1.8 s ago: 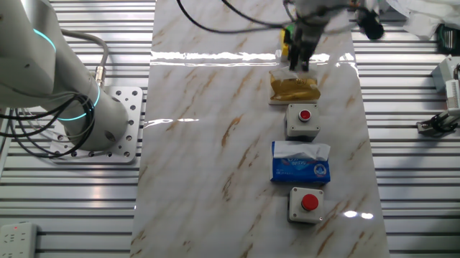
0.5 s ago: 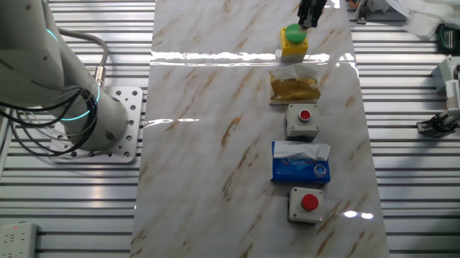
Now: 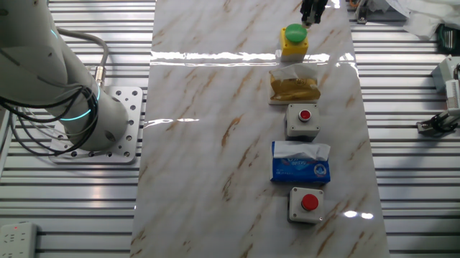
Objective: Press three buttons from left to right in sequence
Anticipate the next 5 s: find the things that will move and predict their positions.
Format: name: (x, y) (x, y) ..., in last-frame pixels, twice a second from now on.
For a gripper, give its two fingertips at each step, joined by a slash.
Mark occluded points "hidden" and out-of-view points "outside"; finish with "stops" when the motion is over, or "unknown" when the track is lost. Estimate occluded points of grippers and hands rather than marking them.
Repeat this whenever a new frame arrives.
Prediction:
gripper: (305, 27)/(305, 27) (303, 31)/(303, 31) (303, 31)/(303, 31) (303, 31)/(303, 31) (303, 31)/(303, 31) (304, 30)/(304, 30) (298, 28)/(298, 28) (296, 22)/(296, 22) stops

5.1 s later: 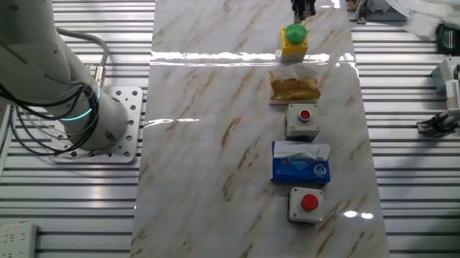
gripper: (297, 23)/(297, 23) (297, 26)/(297, 26) (298, 27)/(298, 27) (301, 27)/(301, 27) (301, 32)/(301, 32) stops

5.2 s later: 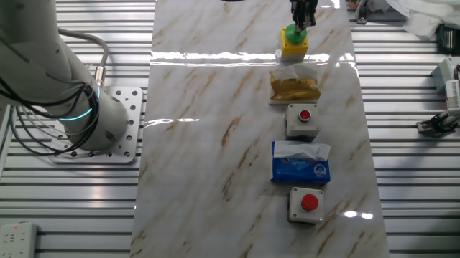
gripper: (298, 32)/(298, 32) (297, 32)/(297, 32) (298, 33)/(298, 33) (298, 33)/(298, 33) (298, 33)/(298, 33) (299, 31)/(299, 31) (299, 22)/(299, 22) (297, 18)/(297, 18) (298, 15)/(298, 15) (296, 15)/(296, 15) (301, 25)/(301, 25)

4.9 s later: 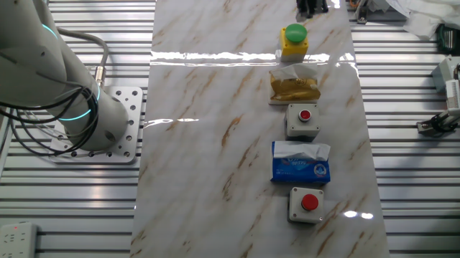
gripper: (300, 23)/(300, 23) (308, 36)/(308, 36) (308, 39)/(308, 39) (309, 39)/(309, 39) (309, 38)/(309, 38) (309, 37)/(309, 37) (309, 37)/(309, 37) (309, 37)/(309, 37) (309, 37)/(309, 37) (307, 40)/(307, 40) (295, 55)/(295, 55)

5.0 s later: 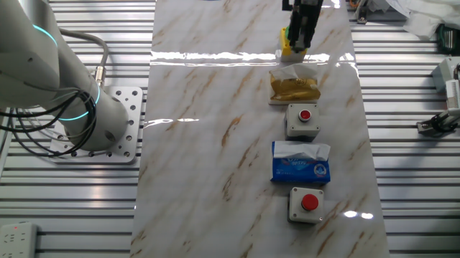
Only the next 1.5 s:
gripper: (294, 60)/(294, 60) (296, 77)/(296, 77) (302, 87)/(302, 87) (300, 87)/(300, 87)

